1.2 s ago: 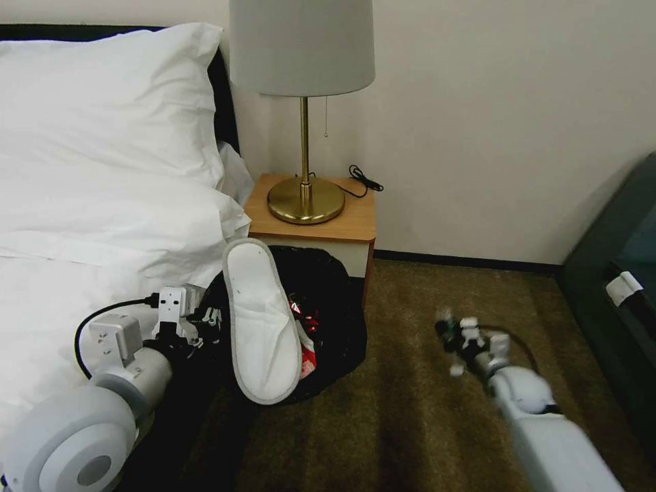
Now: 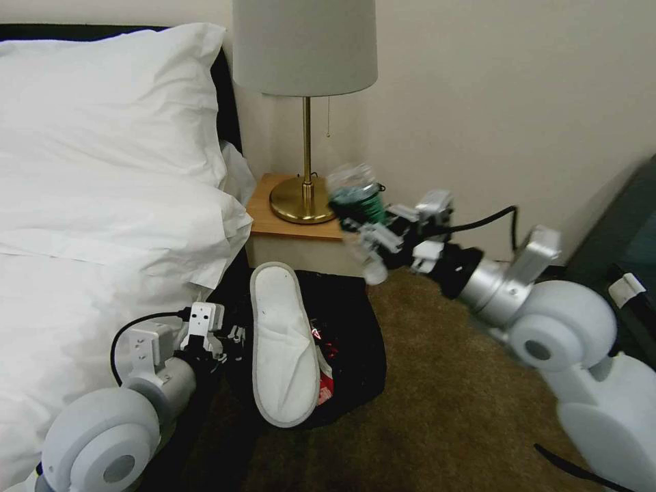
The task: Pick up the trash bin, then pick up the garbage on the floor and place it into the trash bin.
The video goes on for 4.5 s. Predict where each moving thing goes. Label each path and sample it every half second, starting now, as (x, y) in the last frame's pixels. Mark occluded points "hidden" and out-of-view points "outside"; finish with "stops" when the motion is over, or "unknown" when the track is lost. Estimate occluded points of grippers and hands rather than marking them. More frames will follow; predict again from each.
clear plastic bottle with green label: (360, 219) (311, 284) (311, 310) (304, 330) (304, 332) (300, 329) (295, 327) (289, 326) (281, 331) (272, 335)
trash bin with black liner: (306, 348) (309, 348) (309, 347) (306, 342) (305, 339) (304, 338) (303, 338) (298, 337) (289, 342) (281, 347)
white slipper: (284, 345) (285, 345) (282, 345) (273, 349) (272, 347) (273, 347) (273, 347) (267, 347) (259, 352) (251, 358)
red and white packaging: (317, 381) (318, 381) (319, 379) (320, 373) (317, 366) (318, 362) (318, 358) (313, 357) (304, 361) (296, 365)
robot's left gripper: (244, 322) (246, 322) (245, 319) (244, 316) (242, 312) (241, 312) (240, 314) (233, 315) (214, 313) (209, 321)
robot's right gripper: (353, 205) (299, 279) (294, 303) (286, 325) (291, 326) (296, 304) (315, 269) (393, 212) (492, 254) (551, 288)

